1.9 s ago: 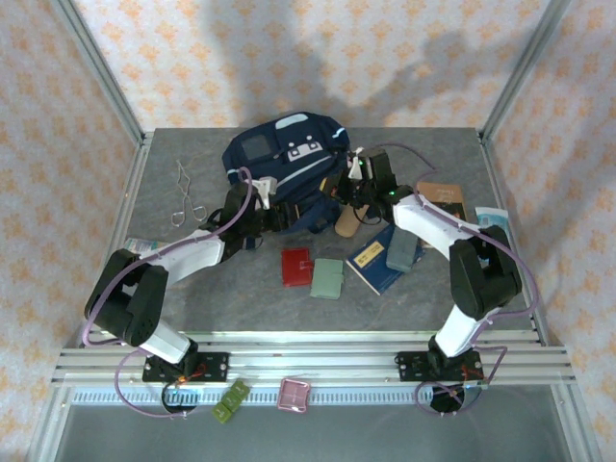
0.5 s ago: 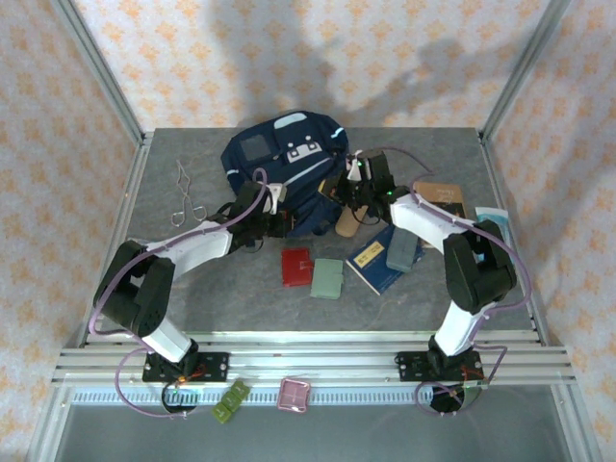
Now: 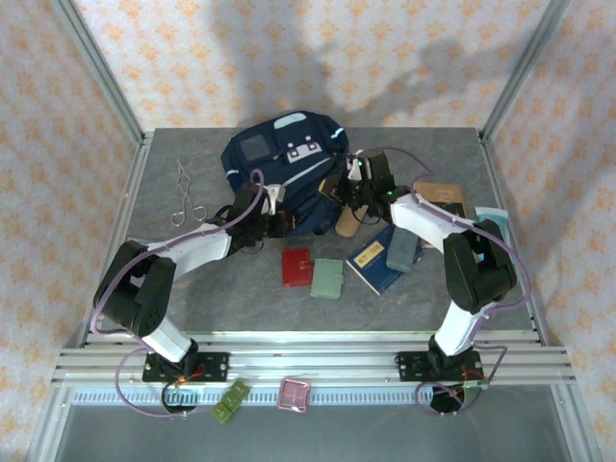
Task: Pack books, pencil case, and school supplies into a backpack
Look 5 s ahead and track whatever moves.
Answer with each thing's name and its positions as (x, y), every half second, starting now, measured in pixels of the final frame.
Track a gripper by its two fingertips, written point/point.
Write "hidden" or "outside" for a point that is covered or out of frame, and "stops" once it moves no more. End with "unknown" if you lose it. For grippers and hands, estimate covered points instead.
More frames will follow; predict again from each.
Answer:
robot's left gripper: (301, 220)/(301, 220) (298, 221)/(298, 221) (276, 218)/(276, 218) (261, 214)/(262, 214) (243, 198)/(243, 198) (232, 188)/(245, 185) (297, 195)/(316, 203) (303, 194)/(312, 199) (291, 180)/(291, 180) (266, 170)/(267, 170) (280, 190)/(299, 192)
robot's right gripper: (316, 191)/(316, 191) (316, 191)/(316, 191) (324, 194)/(324, 194) (328, 192)/(328, 192) (329, 199)/(329, 199) (330, 204)/(330, 204) (330, 210)/(330, 210) (329, 210)/(330, 210) (325, 207)/(326, 208) (316, 196)/(316, 196) (322, 185)/(335, 189)

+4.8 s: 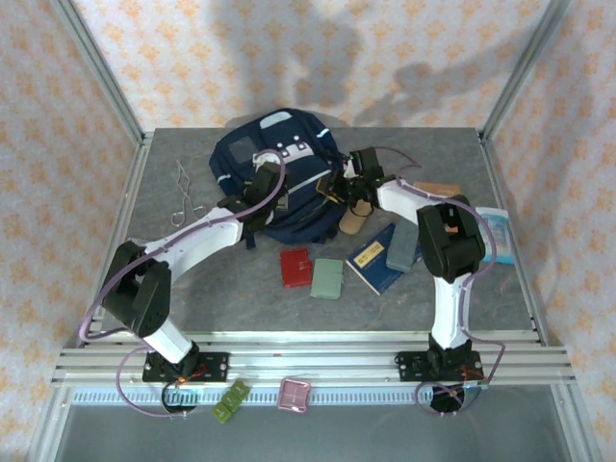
blue book with yellow label: (385, 258) (385, 258) (385, 258) (385, 258) (385, 258) (382, 253) (378, 248) (374, 244) (380, 243) (386, 239) (376, 211)
grey-blue pencil case: (404, 244) (404, 244) (406, 244) (427, 250) (424, 249) (428, 243) (431, 237) (432, 236) (433, 236) (433, 236) hidden
robot's left gripper: (273, 179)/(288, 181) (318, 216)/(335, 221) (348, 236)/(364, 241) (366, 245)/(381, 252) (371, 248)/(377, 251) (369, 244)/(373, 246) (366, 242)/(369, 244) (365, 242)/(367, 243) (365, 242)/(367, 243) (371, 249)/(377, 251) (332, 186)/(350, 188)
robot's right gripper: (314, 191)/(321, 193) (352, 205)/(367, 208) (362, 240)/(377, 245) (394, 257)/(409, 265) (391, 266)/(403, 273) (380, 265)/(390, 272) (380, 253)/(388, 259) (377, 245)/(383, 250) (372, 238)/(378, 243) (374, 258)/(376, 260) (366, 218)/(368, 218)

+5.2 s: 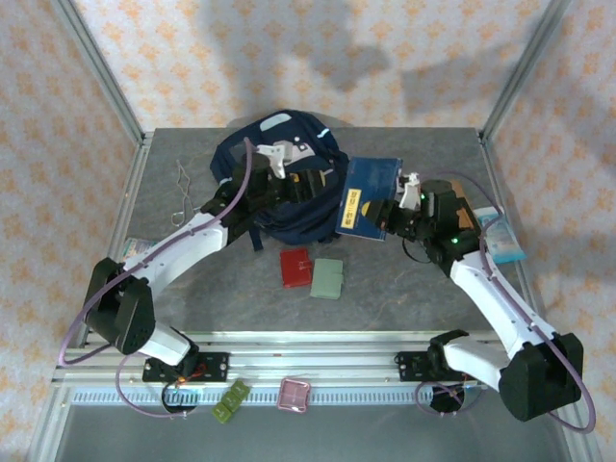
blue book with yellow label: (369, 197) (345, 194) (337, 193) (327, 200) (317, 190) (319, 179) (342, 177) (366, 175) (386, 175) (382, 182) (379, 186)
robot's left gripper: (314, 176)/(330, 177) (315, 198)/(325, 199) (313, 194)/(319, 197) (321, 197)/(321, 199) (312, 189)/(312, 189) (312, 179)/(311, 178) (311, 179)/(308, 177) (299, 158)/(317, 157) (303, 178)/(322, 186) (307, 183)/(326, 194) (306, 192)/(324, 203)
robot's right gripper: (359, 213)/(361, 213) (339, 214)/(340, 214) (335, 212)/(335, 212) (327, 222)/(328, 221) (330, 220)/(331, 215) (327, 206)/(329, 203) (328, 204)/(329, 203) (375, 188)/(376, 188) (381, 195)/(382, 195) (378, 201)/(379, 201) (376, 204)/(378, 205)

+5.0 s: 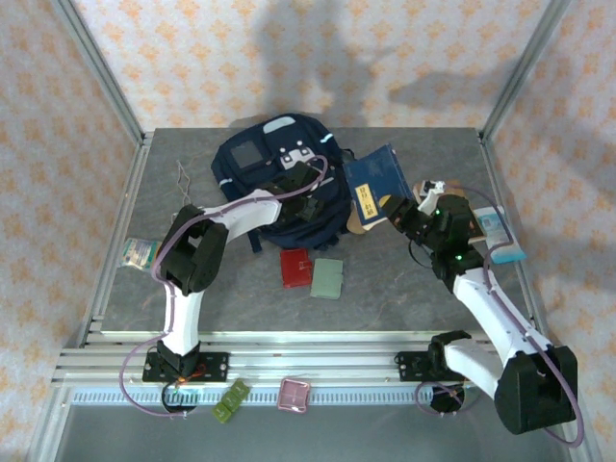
blue book with yellow label: (379, 187) (378, 188) (378, 187) (375, 193) (324, 195) hidden hidden hidden hidden hidden hidden
brown and black book: (449, 213) (449, 213) (449, 213) (449, 213) (449, 213) (449, 213) (449, 213) (449, 213) (449, 213) (444, 210) (423, 199)
robot's left gripper: (305, 193)/(324, 204) (307, 199)/(325, 211) (317, 200)/(318, 200) (307, 152)/(307, 152) (306, 137)/(307, 137) (306, 137)/(307, 137) (306, 141)/(306, 141) (308, 150)/(308, 150) (308, 180)/(327, 185) (329, 199)/(347, 203) (358, 197)/(375, 200)
robot's right gripper: (376, 204)/(377, 205) (374, 204)/(375, 205) (374, 204)/(375, 204) (371, 211)/(373, 211) (323, 207)/(325, 207) (286, 184)/(287, 185) (278, 175)/(288, 186) (317, 203)/(329, 210) (406, 185)/(423, 196) (420, 196)/(434, 208) (388, 186)/(400, 198)

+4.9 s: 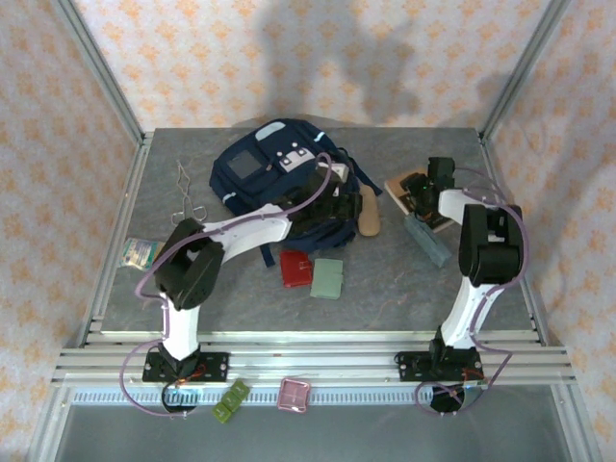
brown and black book: (425, 199) (414, 198) (414, 198) (409, 203) (404, 204) (400, 204) (397, 204) (398, 204) (416, 194) (397, 150) (365, 141)
grey-blue pencil case: (427, 240) (426, 237) (426, 237) (424, 244) (421, 258) (421, 262) stops
robot's left gripper: (351, 197)/(368, 201) (380, 195)/(396, 197) (399, 202)/(416, 203) (400, 208)/(416, 208) (400, 213)/(409, 213) (396, 222)/(401, 224) (395, 223)/(396, 223) (396, 223)/(399, 223) (385, 203)/(401, 206) (333, 151)/(346, 147) (335, 157)/(340, 155)
robot's right gripper: (397, 187)/(409, 198) (411, 179)/(425, 192) (427, 178)/(440, 190) (421, 207)/(433, 219) (415, 213)/(425, 224) (409, 220)/(416, 229) (405, 213)/(411, 220) (395, 225)/(397, 228) (407, 212)/(409, 213) (404, 177)/(406, 178) (370, 183)/(371, 183)

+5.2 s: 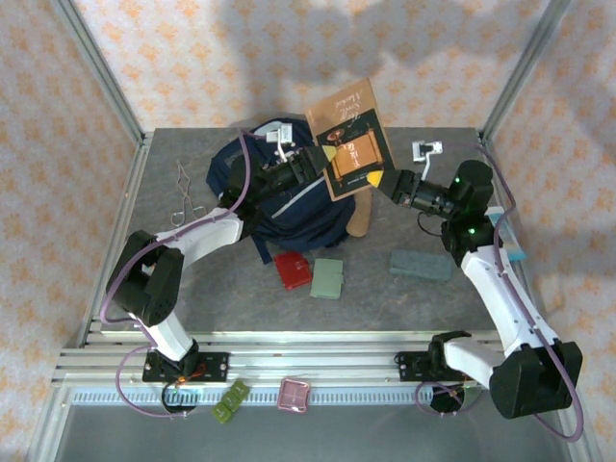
brown and black book: (350, 141) (349, 145) (347, 149) (358, 154) (377, 158) (396, 162) (396, 166) (394, 167) (380, 173) (358, 183) (336, 193)
robot's left gripper: (335, 156)/(339, 155) (336, 155)/(336, 155) (342, 162)/(341, 162) (344, 162)/(342, 161) (319, 154)/(333, 153) (315, 191)/(334, 199) (317, 193)/(336, 203) (315, 195)/(331, 206) (322, 203)/(322, 203) (311, 154)/(311, 154) (307, 141)/(307, 141)
robot's right gripper: (367, 184)/(367, 184) (363, 187)/(364, 186) (356, 184)/(359, 181) (354, 182)/(355, 182) (390, 181)/(393, 182) (394, 187)/(396, 188) (393, 189)/(395, 190) (390, 191)/(393, 192) (390, 191)/(392, 192) (387, 210)/(389, 211) (339, 215)/(341, 216)

